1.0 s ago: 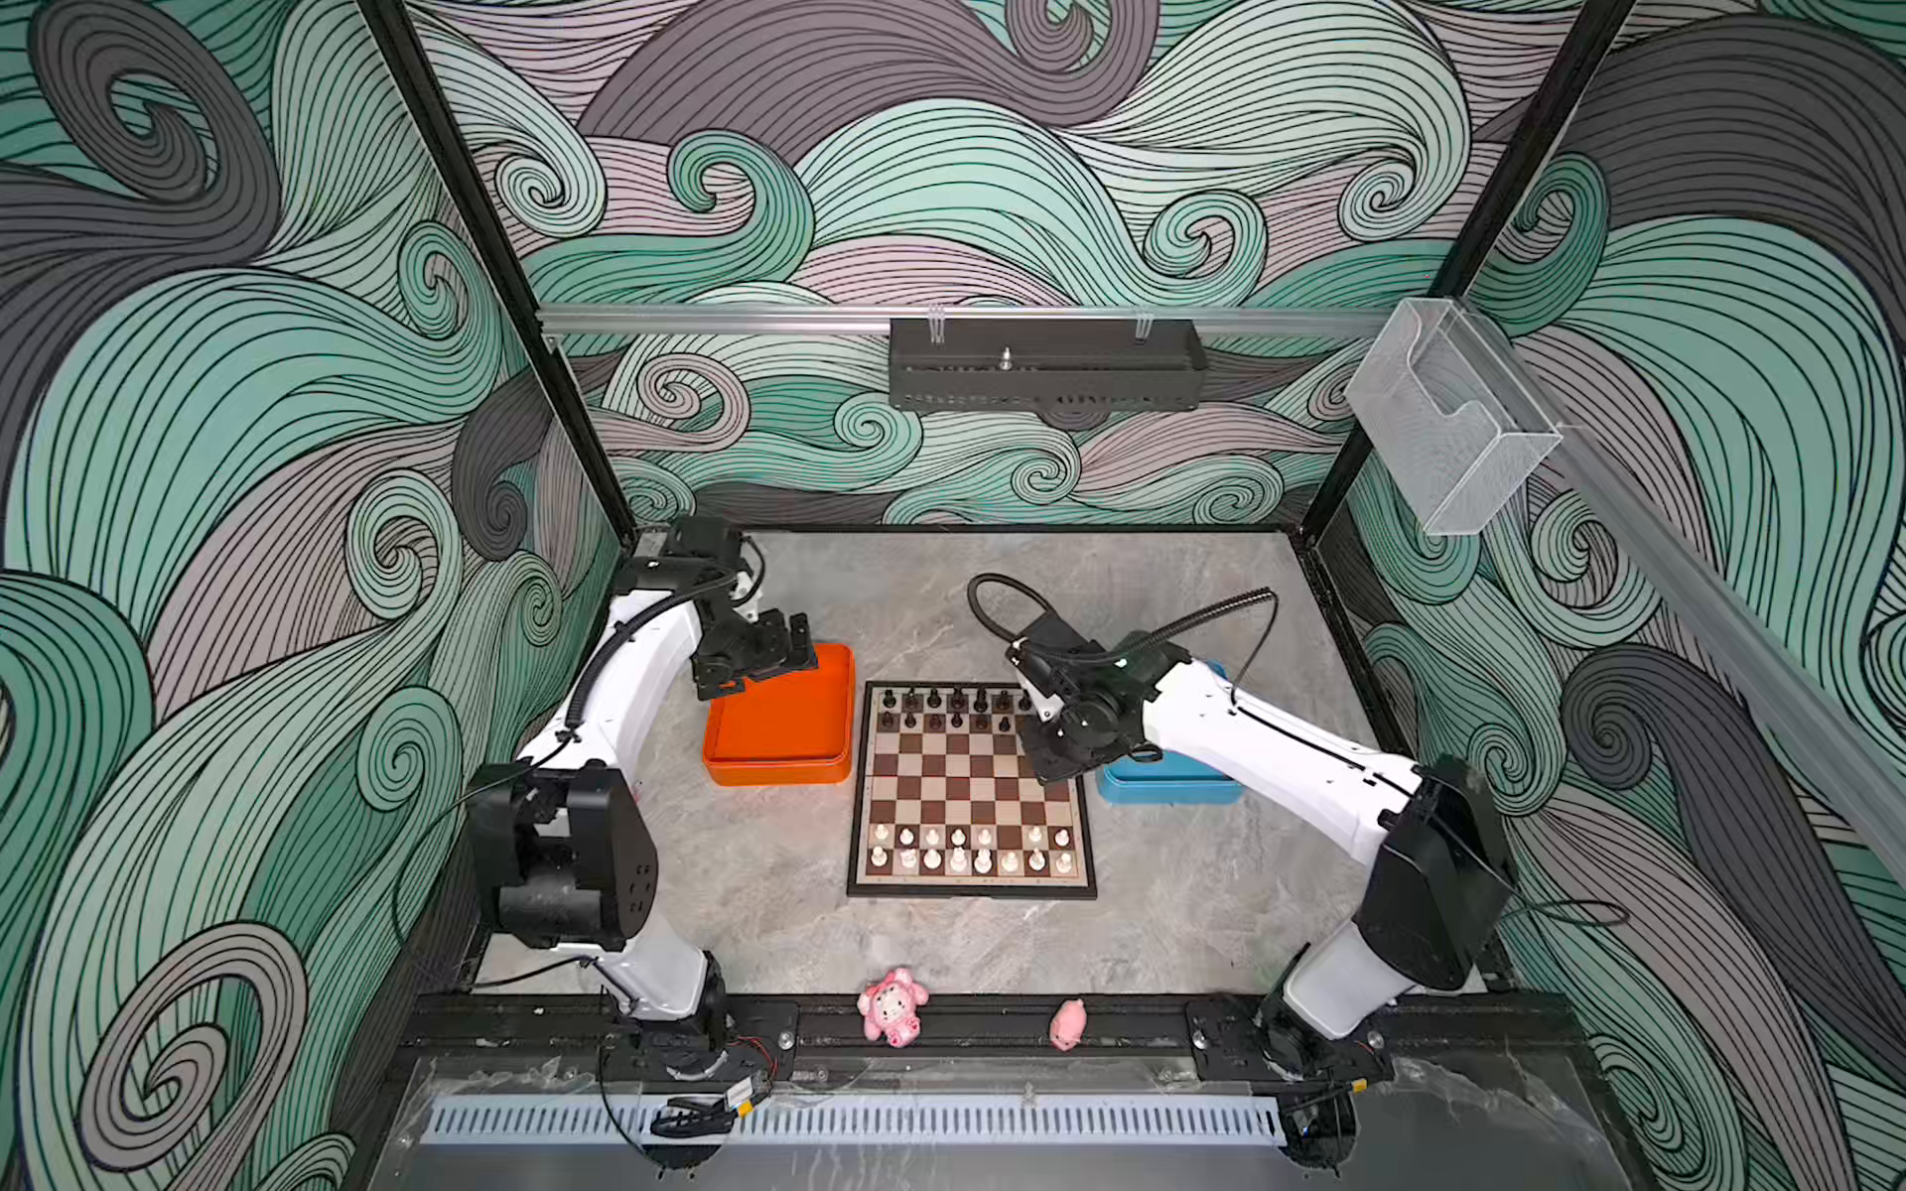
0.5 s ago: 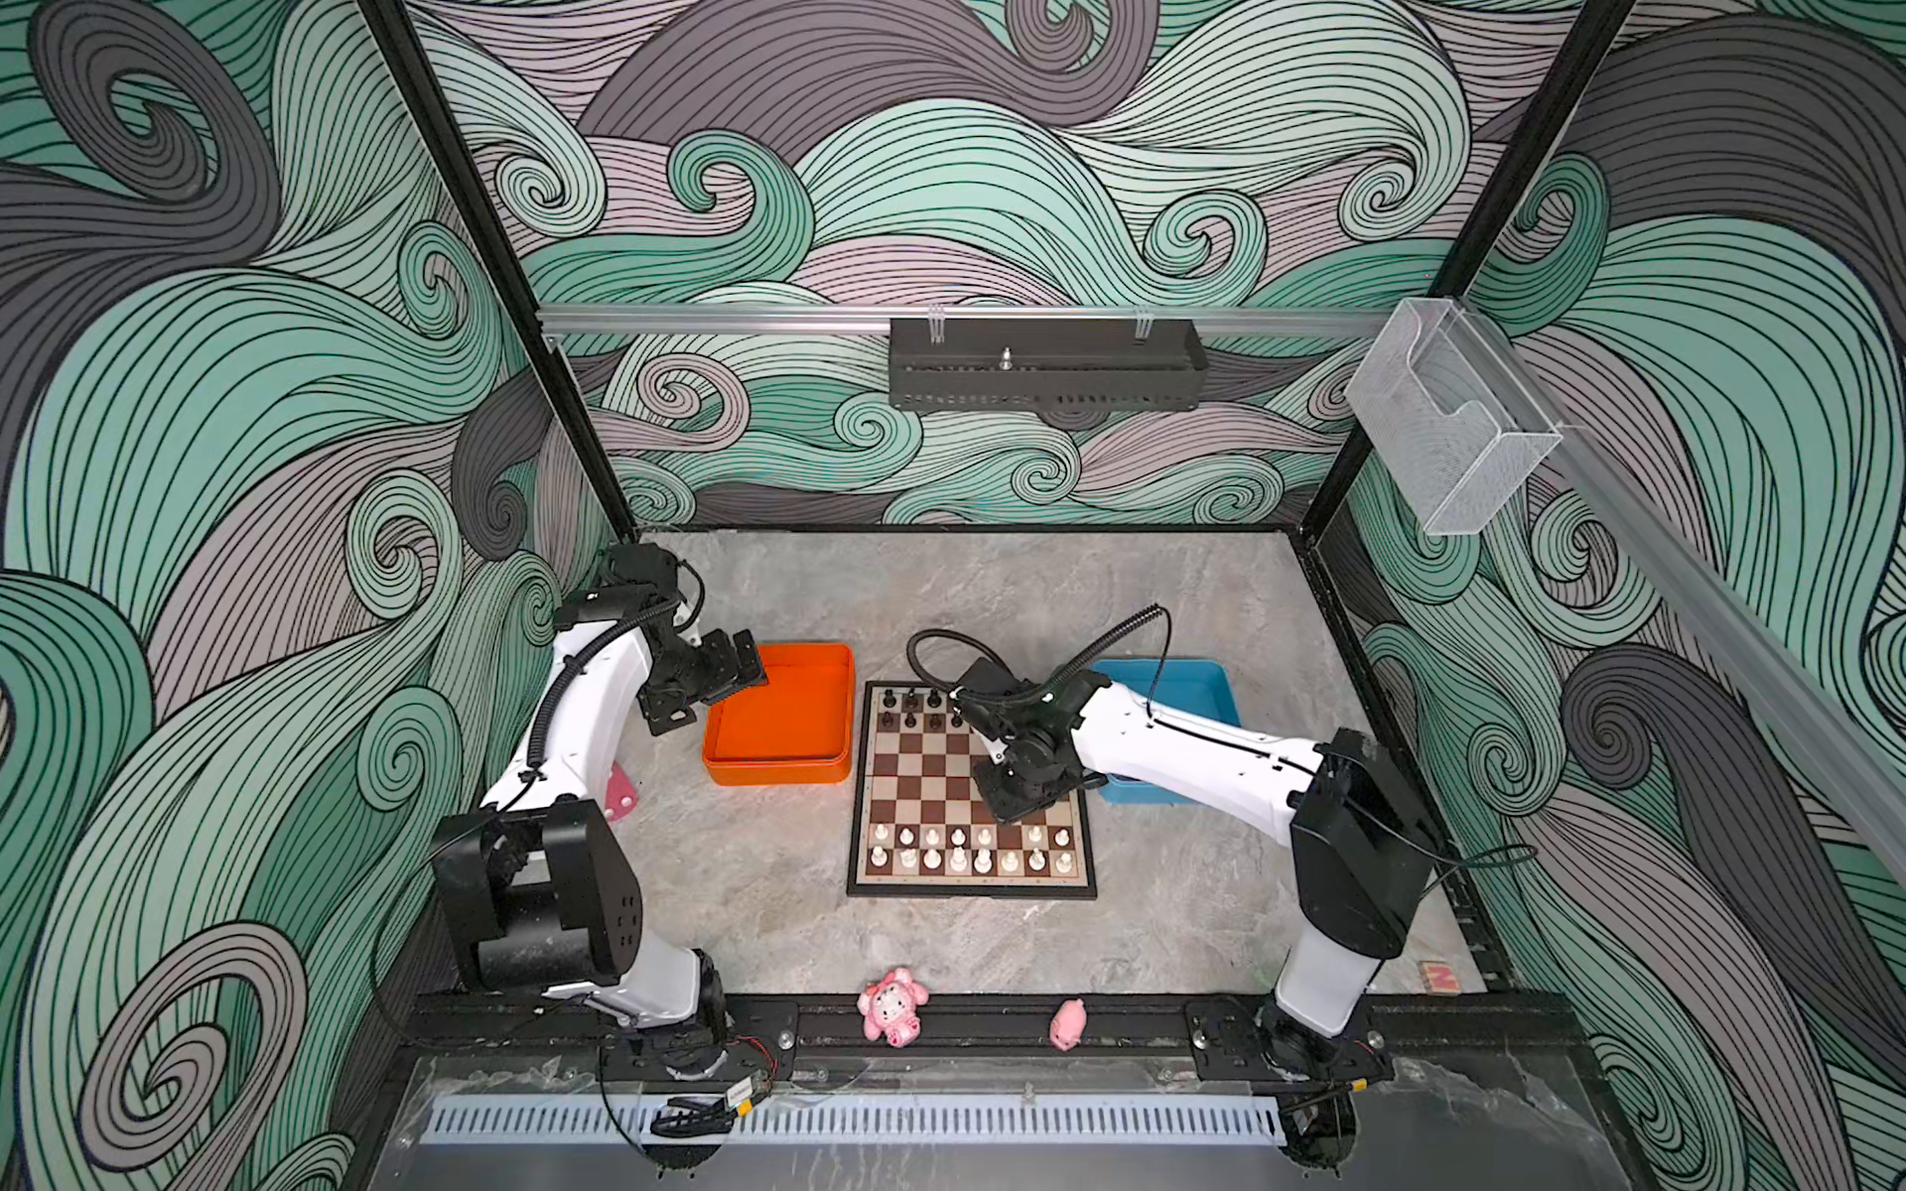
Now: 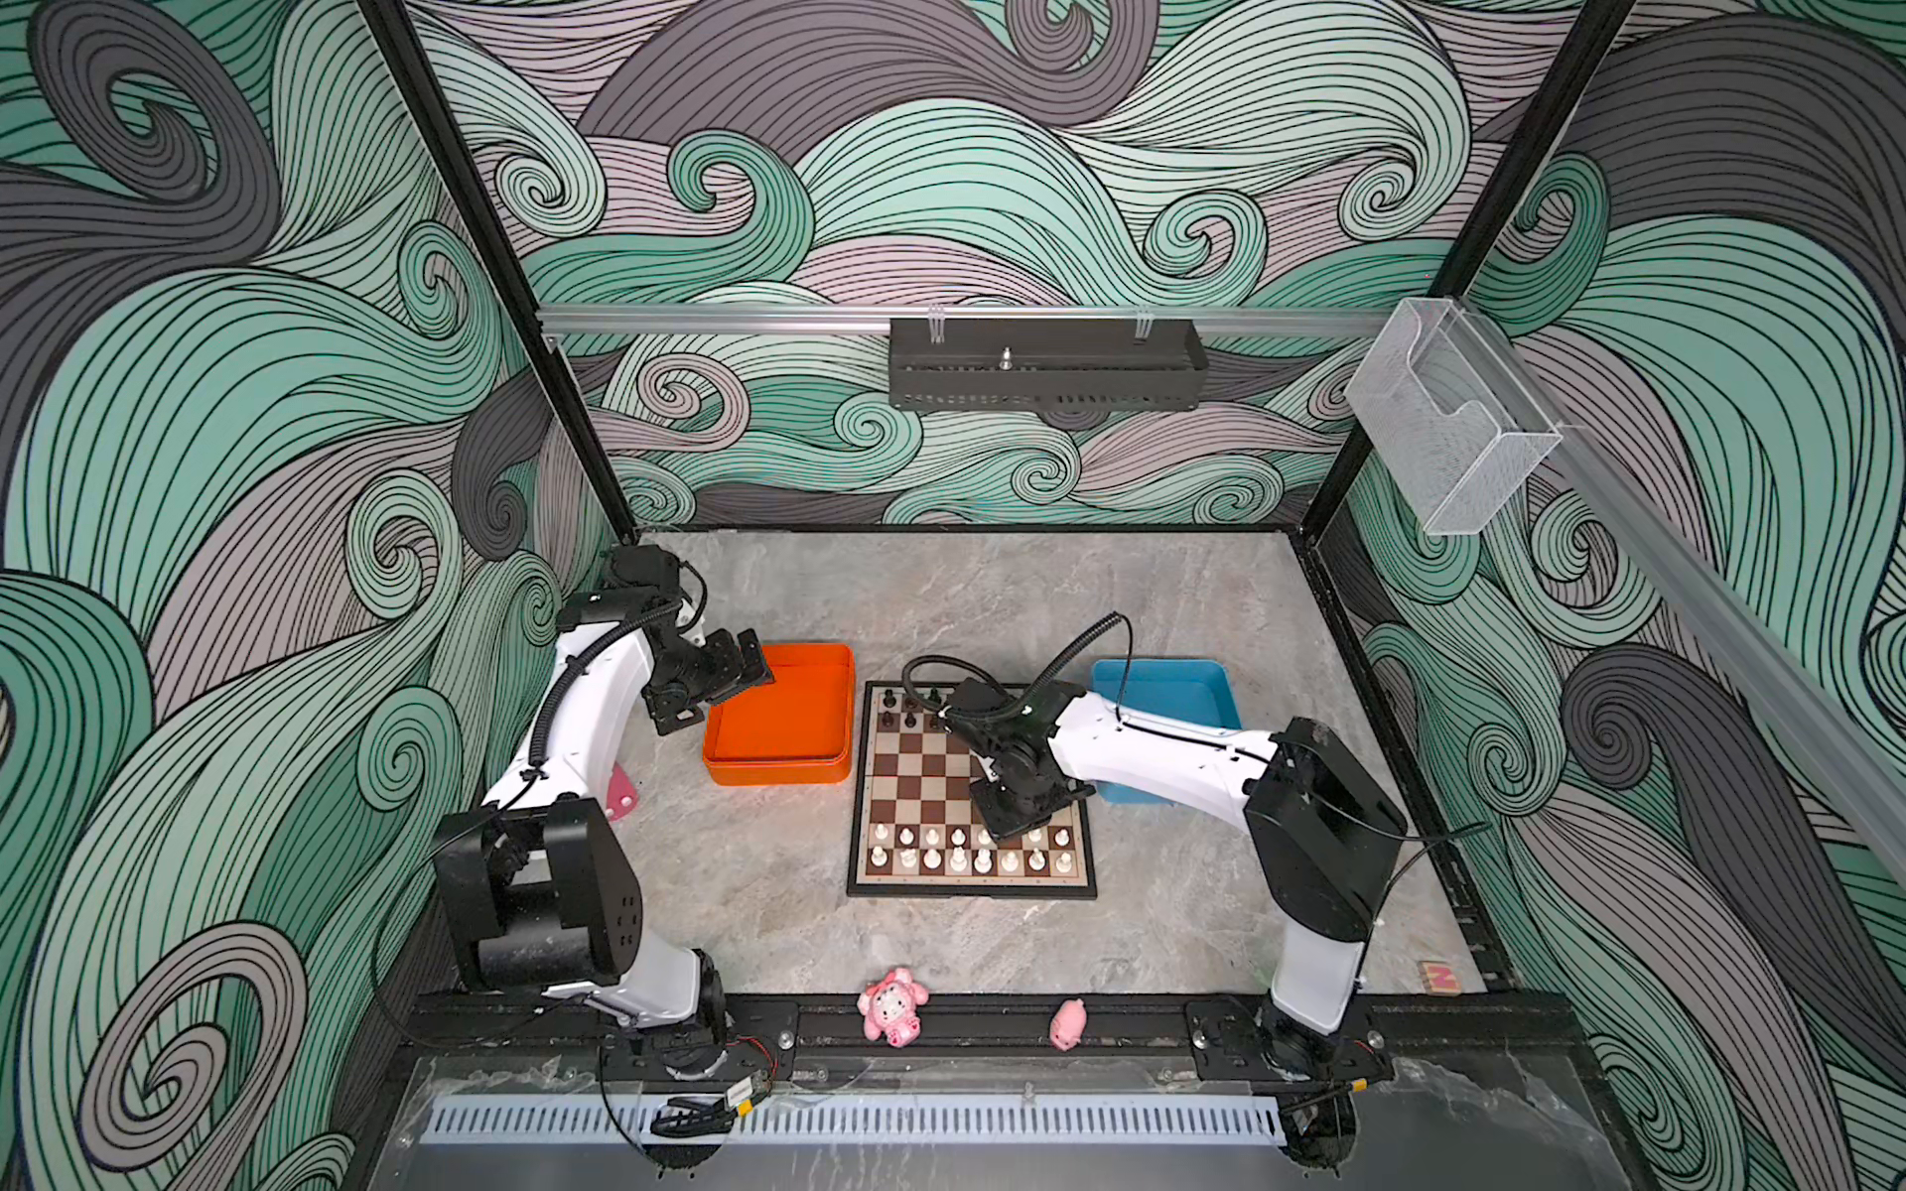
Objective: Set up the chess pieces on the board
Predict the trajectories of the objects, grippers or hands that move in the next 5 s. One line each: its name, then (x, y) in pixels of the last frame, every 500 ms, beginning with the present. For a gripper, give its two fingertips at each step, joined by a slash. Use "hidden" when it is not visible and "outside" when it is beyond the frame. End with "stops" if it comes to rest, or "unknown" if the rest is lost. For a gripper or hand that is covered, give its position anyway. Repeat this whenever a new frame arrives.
robot's left gripper: (706, 715)/(771, 678) (708, 715)/(773, 677) (710, 714)/(775, 676) (711, 713)/(775, 676) (712, 714)/(776, 675) (716, 671)/(778, 636) (688, 626)/(759, 610) (706, 625)/(772, 618) (687, 684)/(757, 676) stops
robot's right gripper: (1008, 828)/(1013, 826) (1008, 831)/(1012, 829) (1009, 835)/(1014, 833) (1006, 837)/(1016, 832) (995, 823)/(1024, 810) (1055, 707)/(1131, 700) (1159, 688)/(1239, 696) (1186, 693)/(1265, 704) (1203, 698)/(1277, 711) (1187, 679)/(1257, 685) (1176, 684)/(1245, 684)

